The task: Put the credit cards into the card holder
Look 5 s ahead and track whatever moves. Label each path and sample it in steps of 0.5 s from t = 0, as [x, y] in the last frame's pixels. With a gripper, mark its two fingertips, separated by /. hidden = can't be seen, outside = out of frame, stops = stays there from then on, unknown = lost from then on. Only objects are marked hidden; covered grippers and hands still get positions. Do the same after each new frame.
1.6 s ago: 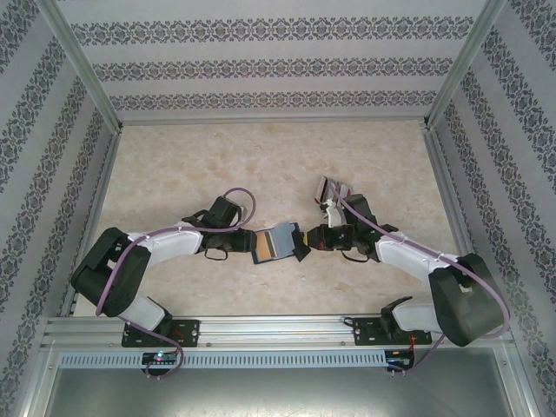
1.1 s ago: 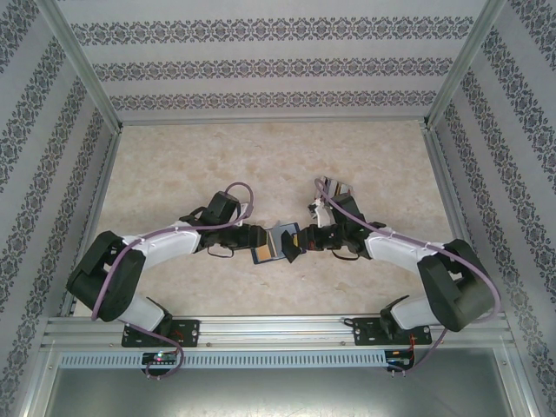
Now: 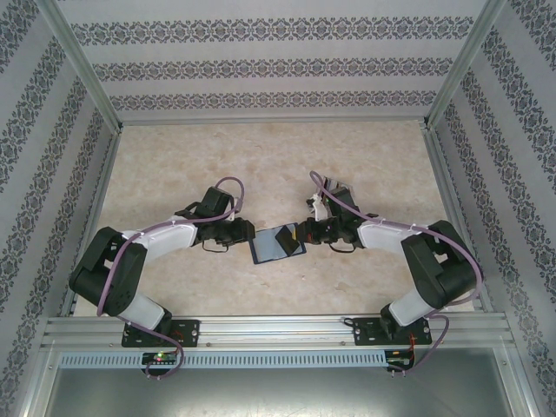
robot's right gripper: [293, 236]/[293, 236] [291, 239]/[291, 239] [289, 240]/[289, 240] [289, 240]/[289, 240] [287, 239]/[287, 239] [283, 245]/[284, 246] [286, 243]/[286, 243] [284, 247]/[284, 247] stops

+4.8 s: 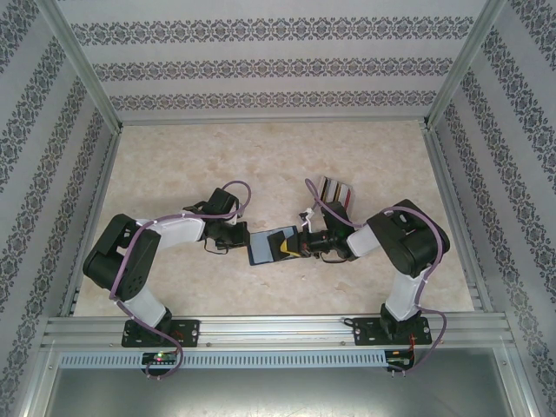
black credit card: [278, 246] [276, 244] [275, 243] [274, 244] [269, 246] [264, 247] [264, 248] [261, 247] [259, 245] [256, 247] [256, 248]
robot's left gripper: [246, 243]/[248, 243] [246, 243]/[248, 243] [246, 243]/[248, 243] [246, 243]/[248, 243] [246, 243]/[248, 243] [246, 243]/[248, 242] [246, 243]/[248, 242] [245, 242]/[248, 242] [245, 242]/[247, 241] [236, 241]/[244, 240] [231, 249]/[245, 245]
robot's right gripper: [282, 249]/[282, 249] [278, 247]/[278, 247] [276, 244]/[278, 246] [279, 242]/[283, 245] [276, 248]/[277, 248] [272, 247]/[274, 248] [275, 248]/[275, 248] [270, 247]/[270, 247] [270, 244]/[270, 244] [265, 247]/[265, 247] [275, 236]/[285, 238]

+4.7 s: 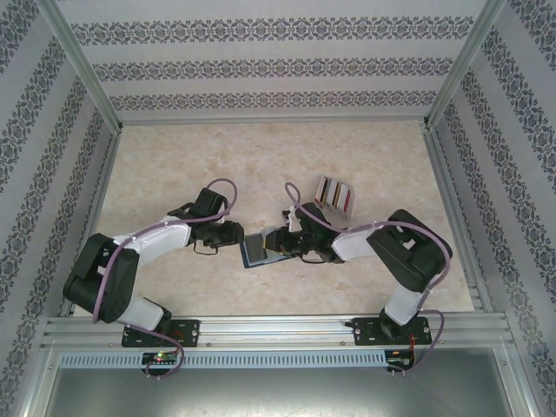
black credit card: [255, 248] [256, 248] [261, 247] [266, 246] [270, 245] [276, 244] [276, 244] [273, 245] [271, 239] [272, 232] [271, 237]
navy blue card holder: [267, 248] [268, 248] [273, 247] [277, 246] [281, 245] [288, 244] [288, 244] [284, 244] [273, 242] [269, 238] [266, 241]
robot's left gripper: [230, 241]/[241, 238] [232, 252]/[246, 248] [232, 253]/[246, 247] [232, 254]/[243, 249] [233, 253]/[247, 248] [233, 253]/[248, 249] [237, 253]/[253, 249] [241, 251]/[257, 248] [246, 250]/[262, 245] [255, 246]/[270, 242] [248, 250]/[265, 246]
robot's right gripper: [264, 245]/[268, 247] [284, 234]/[298, 235] [284, 239]/[295, 237] [299, 235]/[313, 234] [295, 239]/[311, 236] [311, 229]/[328, 227] [309, 233]/[321, 232] [318, 237]/[323, 237] [297, 239]/[299, 239] [288, 237]/[290, 237] [294, 237]/[295, 237]

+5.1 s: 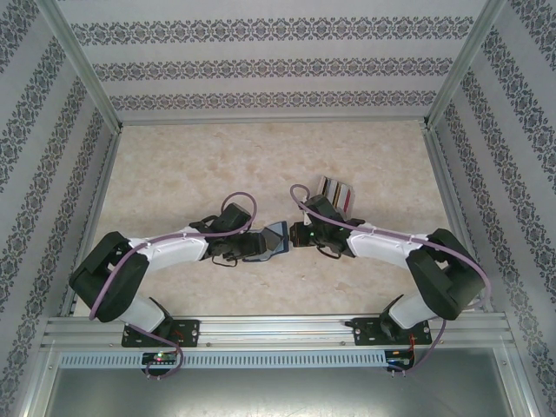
black credit card: [270, 239] [253, 244] [244, 249] [235, 254] hidden hidden [244, 255] hidden hidden hidden hidden
navy blue card holder: [265, 242] [261, 242] [250, 248] [240, 253] [245, 252] [249, 251] [253, 248] [252, 246] [252, 244] stops
robot's left gripper: [245, 252]/[262, 248] [229, 244]/[246, 236] [227, 245]/[239, 238] [227, 249]/[236, 243] [222, 264]/[234, 257] [228, 263]/[240, 256] [236, 262]/[248, 257] [237, 261]/[244, 258] [242, 249]/[243, 248] [238, 245]/[239, 245] [238, 246]/[238, 246]
robot's right gripper: [292, 234]/[293, 234] [287, 231]/[288, 231] [257, 236]/[258, 236] [251, 241]/[253, 241] [267, 242]/[268, 241] [270, 242]/[271, 242] [271, 240]/[272, 240] [268, 242]/[269, 242] [267, 240]/[269, 241] [282, 247]/[289, 246] [258, 257]/[268, 253]

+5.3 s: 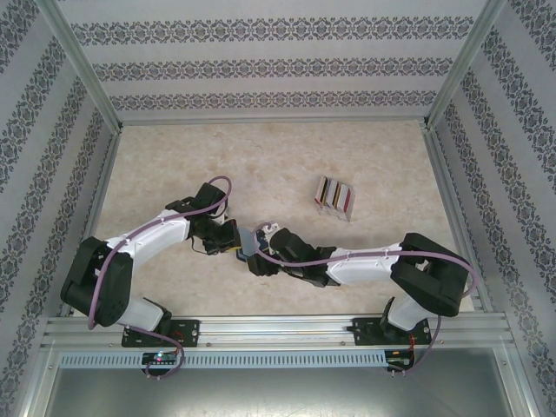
navy blue card holder: [255, 243] [255, 244] [255, 245] [255, 247] [255, 250] [257, 250] [265, 245] stops
robot's left gripper: [239, 247]/[239, 247] [240, 249]/[240, 249] [240, 248]/[241, 248] [241, 247]/[241, 247] [237, 250]/[243, 247] [240, 249]/[247, 245] [251, 243]/[257, 241] [255, 239]/[262, 237] [269, 237]/[277, 234] [271, 240]/[281, 238] [250, 229]/[256, 226]
robot's right gripper: [250, 259]/[263, 253] [247, 253]/[260, 244] [249, 255]/[261, 243] [250, 254]/[261, 240] [255, 260]/[261, 253] [252, 261]/[259, 254] [259, 252]/[269, 248] [273, 239]/[282, 241] [292, 232]/[301, 236] [288, 238]/[301, 239] [275, 234]/[290, 232]

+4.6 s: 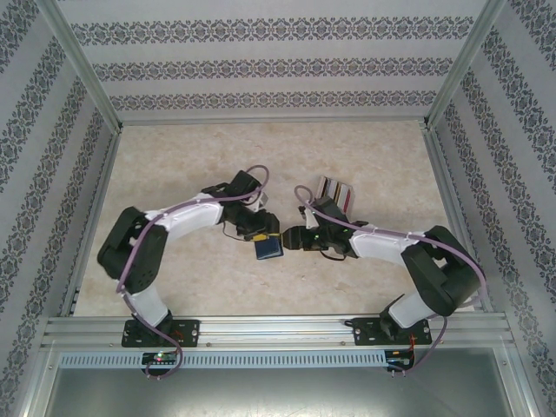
robot's left gripper: [266, 237]/[278, 233] [249, 236]/[256, 233] [244, 234]/[252, 231] [245, 234]/[254, 230] [249, 233]/[260, 229] [250, 234]/[261, 231] [250, 234]/[261, 231] [250, 234]/[261, 231] [250, 234]/[259, 232] stops
robot's right gripper: [284, 241]/[297, 241] [275, 232]/[291, 231] [274, 246]/[289, 236] [277, 231]/[288, 225] [282, 225]/[288, 223] [280, 226]/[286, 225] [282, 225]/[284, 225] [285, 230]/[285, 230] [284, 230]/[285, 230] [281, 232]/[281, 232] [274, 236]/[274, 236]

